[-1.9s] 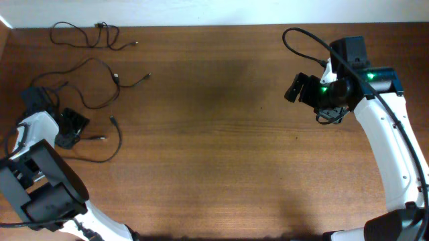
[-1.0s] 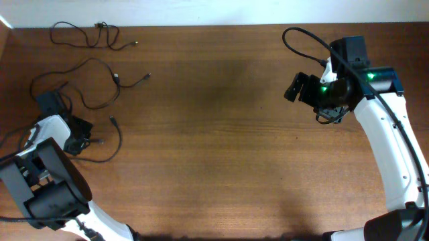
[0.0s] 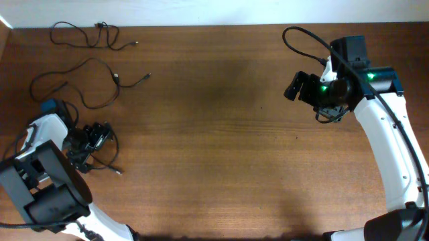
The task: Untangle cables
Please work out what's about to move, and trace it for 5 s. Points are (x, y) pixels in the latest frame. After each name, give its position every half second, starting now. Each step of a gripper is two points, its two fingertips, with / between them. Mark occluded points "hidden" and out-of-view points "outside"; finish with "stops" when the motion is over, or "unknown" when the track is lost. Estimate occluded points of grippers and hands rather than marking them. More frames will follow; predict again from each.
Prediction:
long black cable: (70, 151) (68, 151) (66, 153) (63, 158) (63, 164) (66, 171) stops
robot's left gripper: (92, 166)/(109, 141) (56, 137)/(69, 119) (52, 143)/(61, 133) (37, 163)/(55, 139) (103, 131)/(115, 117) (122, 148)/(122, 148) (91, 130)/(110, 111) outside/(3, 183) (18, 223)/(20, 204) (17, 216)/(17, 207) (14, 203)/(14, 203)

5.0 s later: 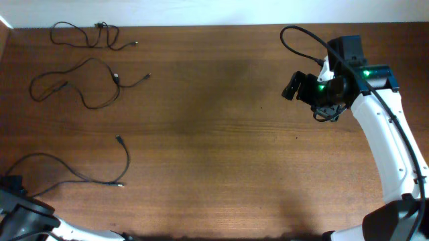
long black cable: (67, 171) (66, 165) (66, 161) (67, 161) (69, 155) (71, 149) (73, 149) (74, 144) (74, 141) stops
robot's left gripper: (14, 203)/(14, 203) (9, 182)/(9, 181) (6, 178)/(17, 147) (75, 179)/(86, 150) (78, 171)/(83, 154) (84, 154)/(87, 136) (92, 181)/(98, 158) (104, 159)/(108, 136) (102, 154)/(103, 132) (89, 117)/(105, 95) (138, 99)/(167, 94)
robot's right gripper: (284, 93)/(312, 109) (284, 94)/(312, 109) (284, 94)/(312, 109) (282, 92)/(310, 108) (282, 93)/(310, 109) (282, 95)/(311, 110) (282, 94)/(310, 109) (282, 95)/(311, 110) (282, 96)/(311, 111) (285, 106)/(314, 121) (322, 143)/(360, 160)

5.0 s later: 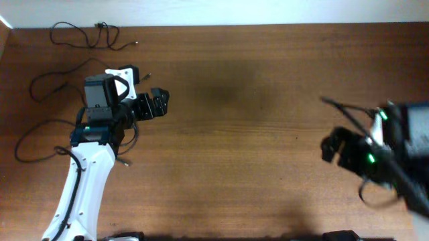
robot's left gripper: (138, 99)/(167, 94) (138, 99)/(167, 94) (138, 99)/(167, 94) (138, 99)/(167, 94) (138, 99)/(167, 94) (138, 99)/(167, 94) (138, 99)/(167, 94) (138, 99)/(167, 94) (137, 99)/(166, 94) (129, 122)/(162, 117) (121, 146)/(156, 143)
robot's right gripper: (322, 143)/(360, 160) (342, 176)/(383, 193) (335, 159)/(375, 172) (305, 154)/(339, 151) (306, 145)/(342, 139) (304, 148)/(339, 142) (310, 146)/(346, 143) stops

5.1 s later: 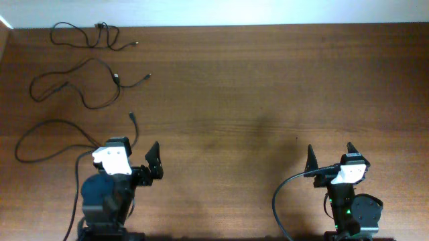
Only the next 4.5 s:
robot's left gripper: (120, 144)/(155, 142) (124, 143)/(159, 145) (117, 147)/(153, 146) (114, 148)/(150, 145) stops

